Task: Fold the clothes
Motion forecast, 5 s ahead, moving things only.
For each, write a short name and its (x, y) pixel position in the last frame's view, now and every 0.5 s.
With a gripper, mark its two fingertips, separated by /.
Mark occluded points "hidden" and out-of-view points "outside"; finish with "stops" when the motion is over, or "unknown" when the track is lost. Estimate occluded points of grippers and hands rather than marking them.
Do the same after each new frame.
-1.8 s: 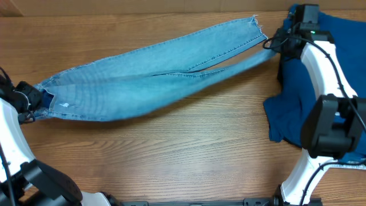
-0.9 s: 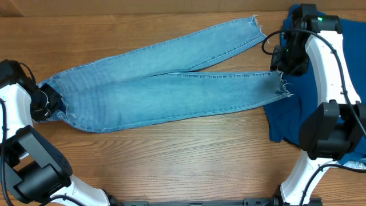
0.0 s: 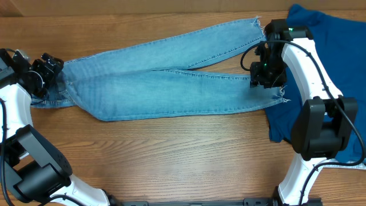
light blue jeans: (160, 77) (159, 77) (159, 77) (159, 77) (159, 77) (159, 77) (159, 77) (159, 78) (151, 78) (149, 76) (149, 74)
robot's left gripper: (47, 81)/(60, 61) (37, 59)/(52, 41) (53, 55)/(60, 48) (100, 70)/(122, 79) (123, 85)/(137, 97) (139, 99)/(151, 113) (147, 107)/(158, 121) (149, 109)/(149, 109) (136, 79)/(137, 80) (130, 59)/(131, 60) (117, 67)/(136, 78)
robot's right gripper: (250, 87)/(263, 87) (250, 87)/(263, 88) (250, 87)/(263, 88) (250, 87)/(264, 88) (249, 87)/(264, 88) (253, 86)/(268, 89) stops

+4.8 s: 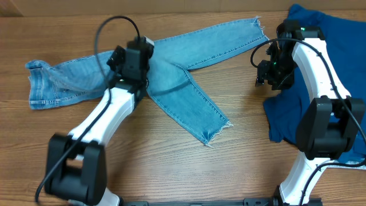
robot's left gripper: (116, 51)/(133, 61) (109, 39)/(133, 49) (133, 94)/(133, 94) (105, 67)/(109, 67) (98, 71)/(99, 71) (93, 94)/(93, 94) (86, 85)/(90, 84) (68, 68)/(77, 65) (77, 92)/(84, 89) stops
robot's right gripper: (256, 86)/(271, 89) (256, 87)/(271, 90) (256, 86)/(271, 90) (256, 88)/(271, 91) (256, 89)/(272, 92) (256, 89)/(272, 92) (256, 90)/(272, 93) (254, 92)/(269, 95) (225, 123)/(243, 122) (204, 137)/(222, 135) (202, 134)/(202, 134)

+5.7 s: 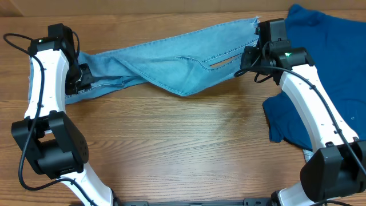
light blue jeans: (152, 65) (152, 64) (152, 63) (152, 62) (157, 61) (162, 61) (163, 61) (169, 61) (173, 61) (172, 61) (169, 61)
robot's right gripper: (248, 61)/(248, 61) (273, 26)/(273, 26) (298, 18)/(298, 18) (277, 17)/(277, 17) (303, 14)/(303, 14) (306, 9)/(306, 9) (281, 16)/(281, 16) (282, 40)/(282, 40) (291, 49)/(291, 49) (297, 45)/(297, 45) (294, 5)/(313, 12)

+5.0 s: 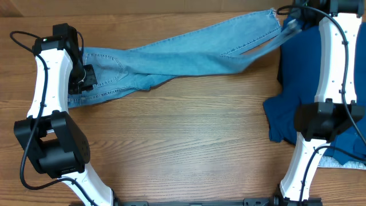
light blue jeans: (169, 61) (167, 61) (167, 61) (167, 61) (167, 61) (166, 59) (164, 59) (163, 59) (149, 74) (143, 78) (150, 70)
robot's left gripper: (82, 92)/(88, 90) (83, 91)/(89, 90) (83, 92)/(89, 90) (84, 92)/(90, 90) (84, 91)/(90, 90) (84, 92)/(90, 90) (85, 91)/(90, 90) (87, 84)/(94, 82) (87, 120)/(87, 120) (74, 114)/(74, 114) (79, 98)/(79, 97)
robot's right gripper: (298, 9)/(310, 13) (285, 44)/(310, 53) (258, 66)/(280, 61) (255, 59)/(271, 50) (258, 54)/(263, 51) (263, 28)/(263, 28) (249, 37)/(273, 31) (253, 48)/(279, 48) (253, 59)/(279, 60) (236, 43)/(259, 41) (244, 44)/(267, 45)

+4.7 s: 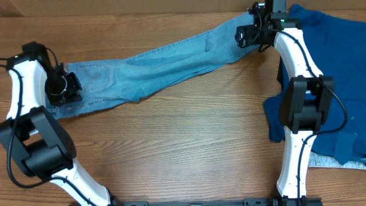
light blue jeans: (150, 70) (150, 70) (150, 72) (159, 79) (168, 86) (172, 89) (172, 89) (172, 89) (174, 91) (180, 95) (181, 101)
robot's left gripper: (80, 99)/(80, 98) (79, 98)/(79, 97) (77, 99)/(77, 99) (73, 99)/(74, 99) (68, 94)/(72, 92) (38, 84)/(53, 78) (60, 92)/(73, 87) (44, 70)/(58, 65) (66, 78)/(76, 75) (81, 95)/(82, 95) (74, 110)/(74, 110)
robot's right gripper: (236, 39)/(259, 37) (244, 43)/(265, 45) (255, 54)/(255, 54) (278, 80)/(282, 81) (276, 79)/(294, 82) (282, 80)/(300, 84) (282, 80)/(300, 84) stops

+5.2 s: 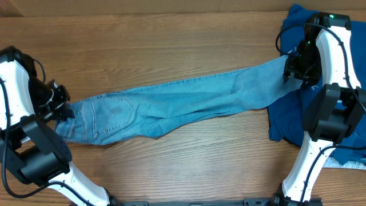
light blue jeans: (179, 103) (180, 105) (180, 107) (184, 111) (184, 112) (184, 112) (184, 112) (184, 111) (181, 106) stops
robot's left gripper: (73, 118)/(73, 118) (77, 139)/(77, 139) (75, 139)/(75, 138) (74, 140)/(76, 138) (68, 146)/(76, 140) (68, 135)/(77, 129) (56, 112)/(74, 101) (73, 119)/(84, 113) (65, 96)/(66, 95) (43, 108)/(59, 98) (110, 91)/(122, 90)
robot's right gripper: (284, 83)/(301, 88) (243, 80)/(255, 81) (235, 90)/(249, 91) (258, 78)/(272, 85) (257, 79)/(272, 86) (258, 80)/(273, 88) (258, 81)/(274, 88) stops

